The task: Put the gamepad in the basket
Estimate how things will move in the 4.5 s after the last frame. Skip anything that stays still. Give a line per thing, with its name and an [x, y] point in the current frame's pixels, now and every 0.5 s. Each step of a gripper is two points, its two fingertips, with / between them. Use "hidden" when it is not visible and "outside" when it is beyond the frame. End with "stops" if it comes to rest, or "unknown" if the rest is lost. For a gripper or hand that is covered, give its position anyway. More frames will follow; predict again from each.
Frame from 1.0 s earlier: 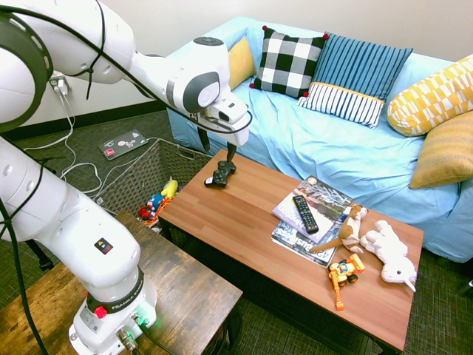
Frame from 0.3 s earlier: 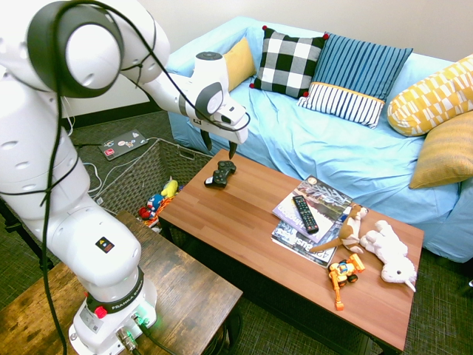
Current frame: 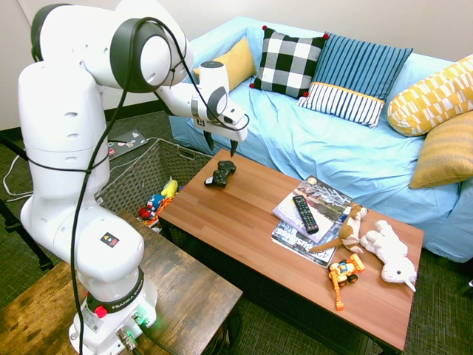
black gamepad: [221, 174] [221, 174] [221, 174] [221, 174] [221, 174] [223, 168] [220, 159] [189, 164] [158, 169] [159, 178]
robot gripper: [211, 149]/[232, 157] [213, 160]/[232, 166] [211, 170]/[230, 176] [214, 175]/[231, 180] [216, 175]/[229, 180] [218, 169]/[228, 174] [215, 160]/[226, 165] [185, 165]/[195, 169] [154, 171]/[165, 174] [153, 173]/[167, 176]

